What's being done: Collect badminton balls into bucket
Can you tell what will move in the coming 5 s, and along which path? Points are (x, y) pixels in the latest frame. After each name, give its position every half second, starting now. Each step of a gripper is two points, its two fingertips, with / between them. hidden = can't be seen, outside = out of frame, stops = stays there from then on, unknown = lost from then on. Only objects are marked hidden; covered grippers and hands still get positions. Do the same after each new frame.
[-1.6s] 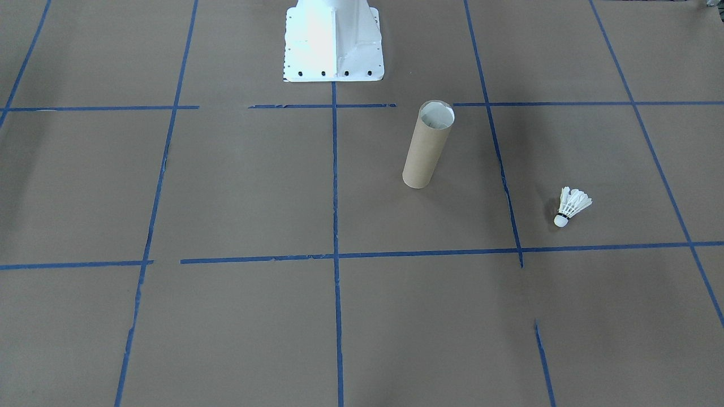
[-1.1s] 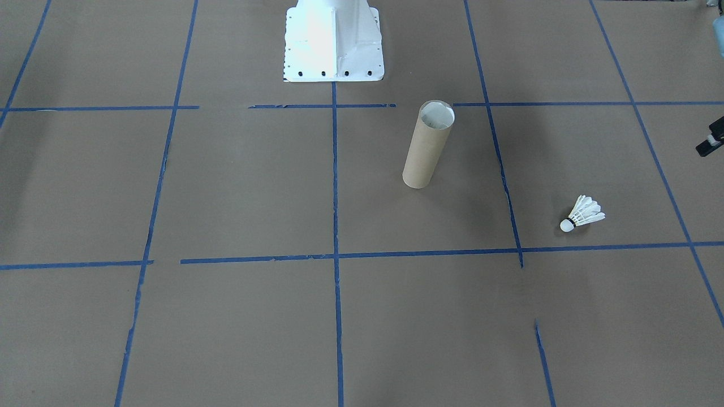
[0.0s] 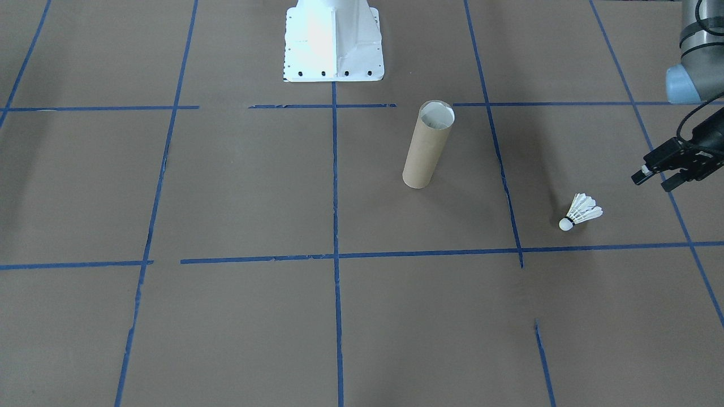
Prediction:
white feather shuttlecock: (580, 211) (580, 211) (580, 211) (580, 211) (580, 211) (580, 211) (582, 198) (582, 184) (577, 174) (572, 164) (554, 145)
black two-finger gripper: (635, 181)/(665, 188) (613, 190)/(639, 193) (592, 200)/(613, 198) (580, 206)/(595, 204) (578, 208)/(587, 208) (577, 209)/(583, 210) (578, 197)/(582, 199) (576, 183)/(580, 186) (569, 170)/(574, 172) (561, 156)/(567, 158) (541, 136)/(548, 137)

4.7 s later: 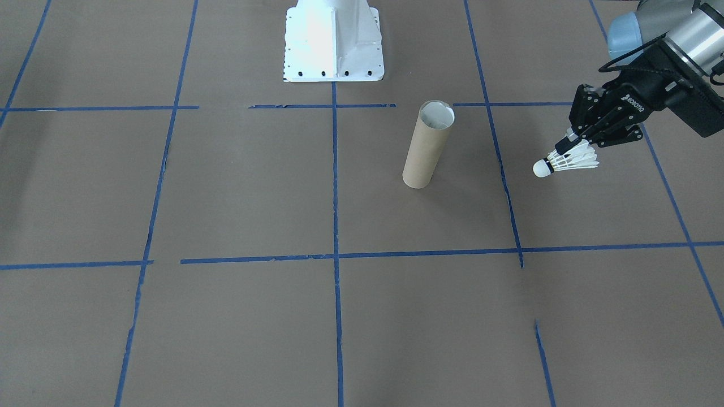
white feather shuttlecock: (569, 159) (540, 131) (513, 106) (502, 102) (488, 97) (458, 88) (453, 86) (451, 85) (446, 96) (440, 108) (437, 114)
black two-finger gripper: (558, 149)/(565, 151) (527, 124)/(533, 123) (498, 101)/(504, 98) (486, 100)/(492, 98) (471, 98)/(477, 96) (441, 92)/(447, 90) (436, 90)/(442, 88) (434, 88)/(441, 86) (427, 96)/(454, 89) (419, 104)/(467, 92) (461, 129)/(525, 121)

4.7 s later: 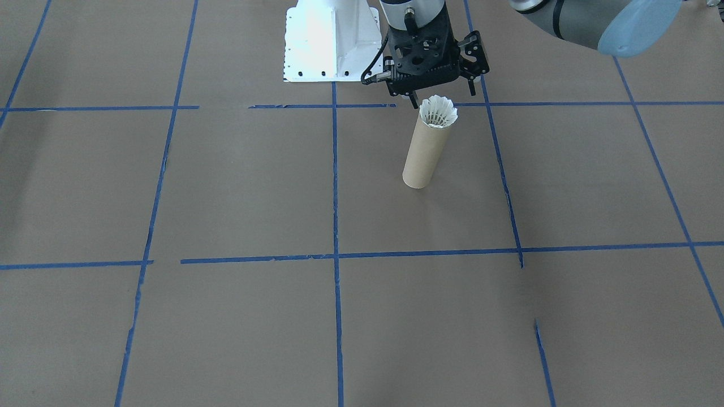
black two-finger gripper: (415, 107)/(473, 94) (503, 149)/(571, 145) (589, 188)/(666, 191) (658, 202)/(723, 205) (683, 200)/(723, 202) (709, 197)/(723, 200) outside outside outside outside outside

